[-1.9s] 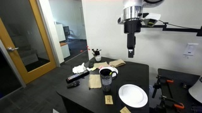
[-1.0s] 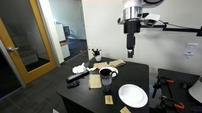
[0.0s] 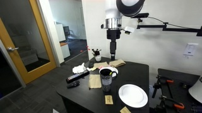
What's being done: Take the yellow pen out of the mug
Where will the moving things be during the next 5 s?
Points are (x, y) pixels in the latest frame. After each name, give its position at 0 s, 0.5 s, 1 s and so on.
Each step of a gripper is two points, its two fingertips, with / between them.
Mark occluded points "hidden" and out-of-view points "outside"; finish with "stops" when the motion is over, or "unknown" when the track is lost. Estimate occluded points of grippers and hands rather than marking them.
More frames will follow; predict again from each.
gripper: (113, 55)/(113, 60) (111, 56)/(112, 61) (112, 56)/(112, 62) (112, 59)/(112, 63) (109, 61)/(109, 65) (109, 63)/(109, 67) (109, 65)/(109, 68) (109, 68)/(109, 71) (108, 70)/(108, 73) (107, 71)/(107, 74) (107, 73)/(107, 76)

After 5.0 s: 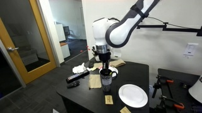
yellow pen: (107, 80) (107, 80) (107, 80) (107, 80) (107, 80) (107, 79) (106, 78) (106, 76) (106, 67) (106, 57) (110, 45)
gripper: (107, 73)/(107, 76) (107, 73)/(106, 76) (106, 73)/(106, 76) (107, 73)/(107, 76) (108, 74)/(108, 77) (108, 74)/(108, 77) (108, 75)/(108, 76) (107, 71)/(106, 72) (106, 62)/(106, 63) (107, 51)/(107, 52) (110, 38)/(110, 39)

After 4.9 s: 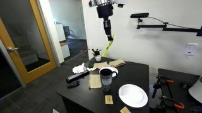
yellow pen: (109, 46) (117, 42) (123, 44) (125, 49) (127, 52) (128, 53) (129, 55) (129, 57) (130, 60) (132, 65) (132, 67)
gripper: (110, 40)/(110, 40) (118, 34)/(118, 35) (126, 39)/(125, 39) (128, 46)/(127, 46) (129, 48)/(129, 49) (131, 49)/(130, 50) (132, 52)/(131, 53) (131, 54)/(130, 55) (132, 58)/(131, 59) (134, 63)/(133, 63) (134, 65)/(134, 66)

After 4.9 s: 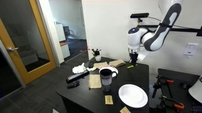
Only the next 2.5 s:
yellow pen: (132, 66) (132, 68) (131, 71) stops
gripper: (134, 65)/(133, 65) (135, 65)/(133, 67) (133, 61)/(128, 66) (129, 54)/(123, 58) (127, 46)/(121, 50) (126, 44)/(121, 48)

